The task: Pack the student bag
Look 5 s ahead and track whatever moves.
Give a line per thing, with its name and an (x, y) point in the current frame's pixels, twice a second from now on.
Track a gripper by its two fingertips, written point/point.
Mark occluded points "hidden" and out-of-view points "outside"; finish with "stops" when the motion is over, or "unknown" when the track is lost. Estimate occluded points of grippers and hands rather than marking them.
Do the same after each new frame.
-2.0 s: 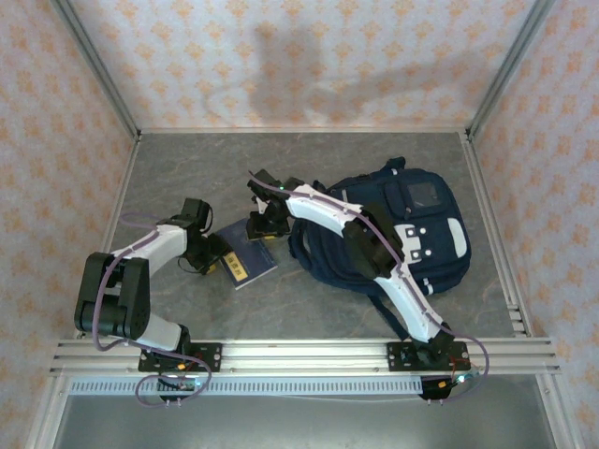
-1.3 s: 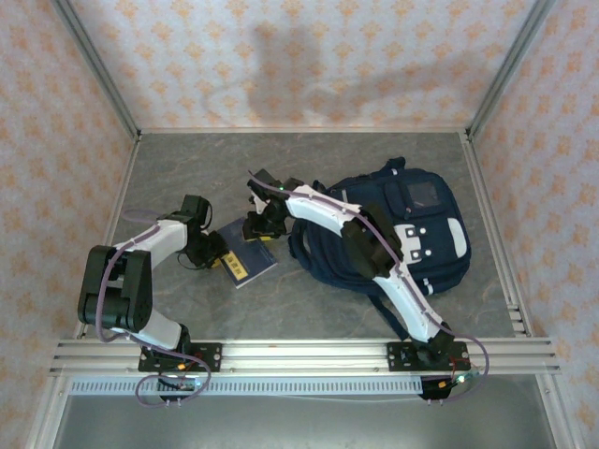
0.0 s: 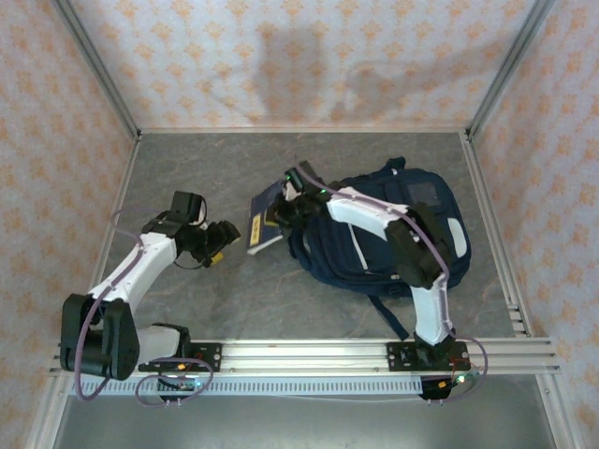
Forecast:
dark blue book with yellow label: (269, 217) (285, 182) (301, 148) (289, 156) (276, 165) (263, 173) (264, 195) (265, 216) (289, 217) (317, 215) (328, 214)
robot's left gripper: (222, 254)/(237, 239) (240, 207)/(248, 185) (259, 177)/(262, 150) (270, 169)/(272, 152) (274, 156)/(274, 155) (245, 175)/(246, 173) (245, 206)/(247, 204) (245, 216)/(247, 214) (268, 216)/(270, 215) (312, 213)/(313, 212) (317, 207)/(318, 206)
robot's right gripper: (266, 222)/(268, 223) (287, 156)/(289, 158) (294, 152)/(294, 154) (291, 153)/(291, 156) (290, 154)/(291, 157) (320, 180)/(336, 192) (330, 220)/(357, 215) (340, 226)/(341, 226) (356, 213)/(356, 213) (347, 215)/(365, 212) (329, 203)/(347, 203)

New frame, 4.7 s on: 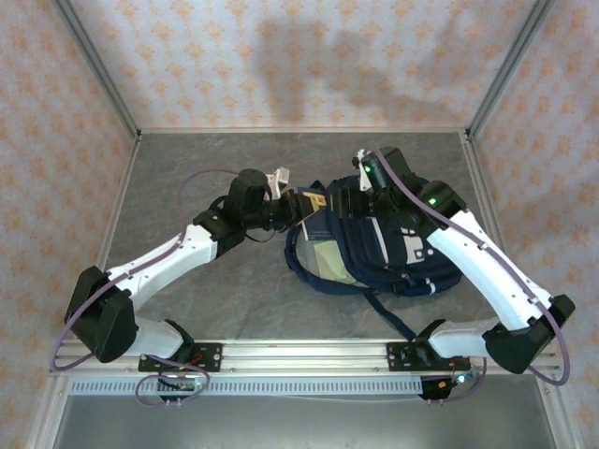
dark blue book with yellow label: (328, 214) (328, 214) (327, 214) (311, 210) (345, 215) (367, 220) hidden hidden hidden hidden hidden
navy blue backpack: (377, 234) (376, 233) (377, 235) (380, 238) (380, 238) (381, 237) (382, 236) (380, 239) (374, 236) (364, 230) (354, 224)
robot's left gripper: (316, 208)/(317, 207) (317, 207)/(319, 206) (313, 208)/(315, 207) (291, 203)/(292, 201) (325, 217)/(326, 216) (378, 216)/(380, 214) (342, 207)/(356, 195) (293, 203)/(311, 194) (305, 182)/(326, 177) (326, 212)/(336, 212) (300, 248)/(308, 247)
robot's right gripper: (338, 201)/(358, 199) (328, 208)/(341, 208) (350, 198)/(350, 198) (368, 198)/(369, 198) (367, 197)/(367, 197) (354, 194)/(354, 194) (351, 193)/(351, 193) (341, 218)/(341, 218) (370, 215)/(380, 217) (419, 267)/(419, 267) (384, 210)/(391, 213)

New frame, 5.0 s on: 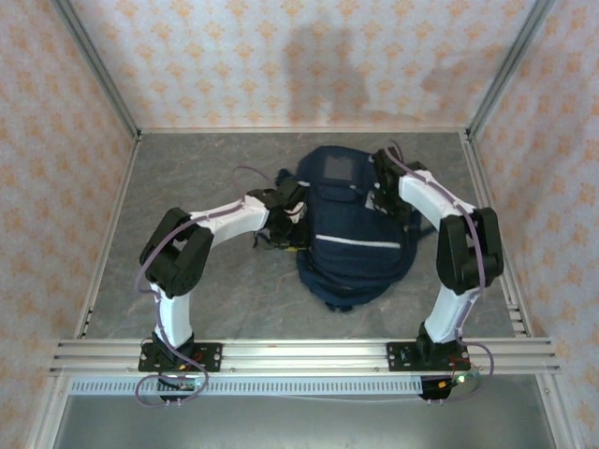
navy blue backpack: (354, 224) (337, 219) (337, 219) (337, 219) (337, 219) (337, 218) (338, 218) (326, 213) (318, 209) (325, 211) (327, 211)
robot's left gripper: (300, 247)/(308, 247) (311, 250)/(326, 253) (279, 223)/(299, 222) (287, 197)/(307, 188) (278, 207)/(297, 195) (283, 211)/(299, 197) (293, 203)/(296, 200) (282, 205)/(282, 204) (272, 207)/(272, 207) (284, 213)/(284, 213) (284, 213)/(284, 213)
robot's right gripper: (385, 211)/(392, 215) (356, 189)/(369, 194) (361, 222)/(372, 226) (383, 248)/(390, 254) (389, 252)/(395, 259) (388, 251)/(394, 258) (390, 250)/(397, 258) (377, 239)/(386, 245) (351, 220)/(362, 222) (313, 257)/(329, 258) (319, 254)/(328, 255)

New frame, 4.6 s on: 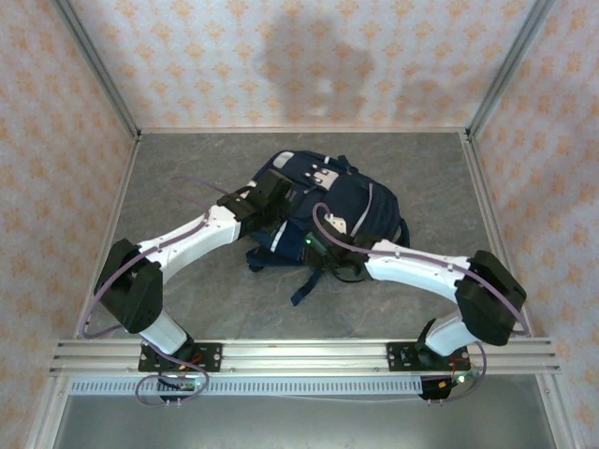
navy blue backpack: (327, 211) (327, 211) (327, 211) (327, 211) (327, 211) (326, 211) (326, 210) (326, 210) (325, 210) (321, 208) (314, 203)
robot's left gripper: (284, 213)/(284, 213) (283, 213)/(284, 213) (283, 212)/(283, 212) (283, 211)/(283, 211) (283, 211)/(283, 211) (283, 211)/(283, 211) (283, 210)/(283, 210) (281, 209)/(281, 209) (278, 209)/(278, 209) (275, 207)/(275, 207) (260, 203)/(269, 197)
robot's right gripper: (311, 254)/(327, 256) (322, 254)/(330, 255) (328, 256)/(336, 256) (321, 265)/(332, 266) (317, 272)/(328, 273) (311, 271)/(321, 272) (314, 267)/(315, 267) (316, 266)/(316, 266) (329, 269)/(329, 269) (341, 272)/(341, 272) (318, 269)/(318, 269)

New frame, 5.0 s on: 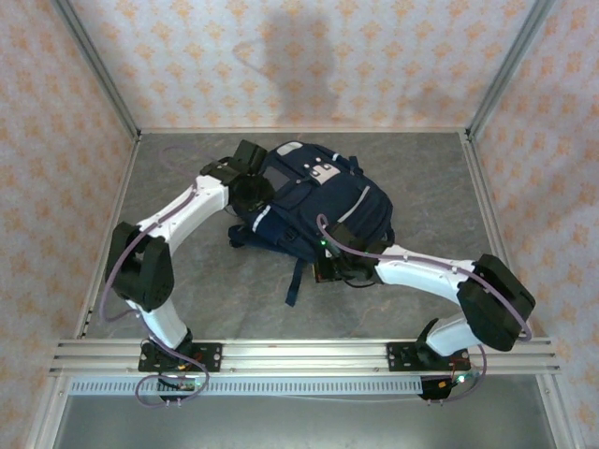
navy blue backpack: (314, 203) (314, 203) (314, 203) (313, 203) (313, 202) (308, 201) (305, 200) (305, 200) (304, 200) (301, 201) (295, 201)
robot's left gripper: (261, 202)/(269, 196) (272, 247)/(285, 235) (287, 247)/(296, 238) (291, 246)/(296, 241) (287, 244)/(288, 244) (270, 237)/(270, 237) (250, 247)/(262, 237) (268, 261)/(280, 250) (278, 246)/(278, 246) (269, 242)/(269, 242) (256, 237)/(256, 237)
robot's right gripper: (318, 269)/(319, 269) (314, 266)/(314, 266) (314, 266)/(314, 266) (316, 266)/(317, 266) (327, 271)/(327, 271) (325, 274)/(326, 274) (307, 273)/(307, 273) (304, 272)/(305, 272) (311, 274)/(312, 274) (316, 272)/(316, 272) (326, 270)/(326, 270)

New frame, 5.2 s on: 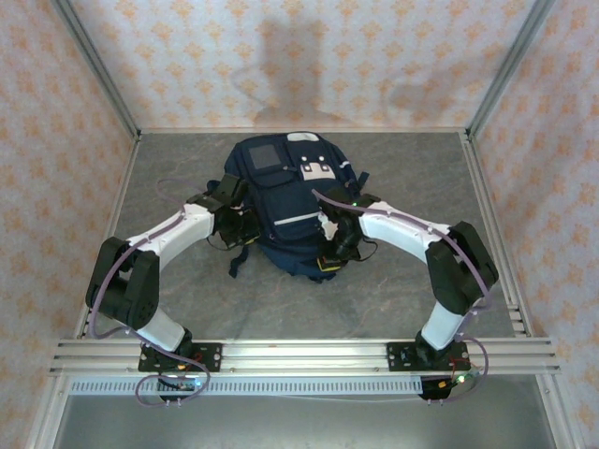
navy blue backpack: (294, 201) (292, 193) (289, 188) (287, 185) (287, 185) (287, 185) (285, 182) (285, 179) (285, 178) (285, 182) (284, 189)
robot's left gripper: (253, 236)/(253, 236) (241, 223)/(250, 218) (246, 249)/(259, 237) (255, 239)/(261, 234) (254, 237)/(254, 237) (252, 237)/(252, 237) (230, 231)/(240, 225) (242, 240)/(256, 227) (254, 229)/(259, 225) (256, 225)/(256, 225) (248, 233)/(248, 233)
robot's right gripper: (325, 268)/(326, 268) (295, 268)/(295, 268) (280, 259)/(280, 259) (281, 257)/(281, 257) (293, 255)/(293, 255) (308, 249)/(308, 249) (294, 251)/(294, 251) (271, 248)/(271, 248) (271, 248)/(272, 248) (281, 250)/(281, 250) (294, 259)/(294, 259)

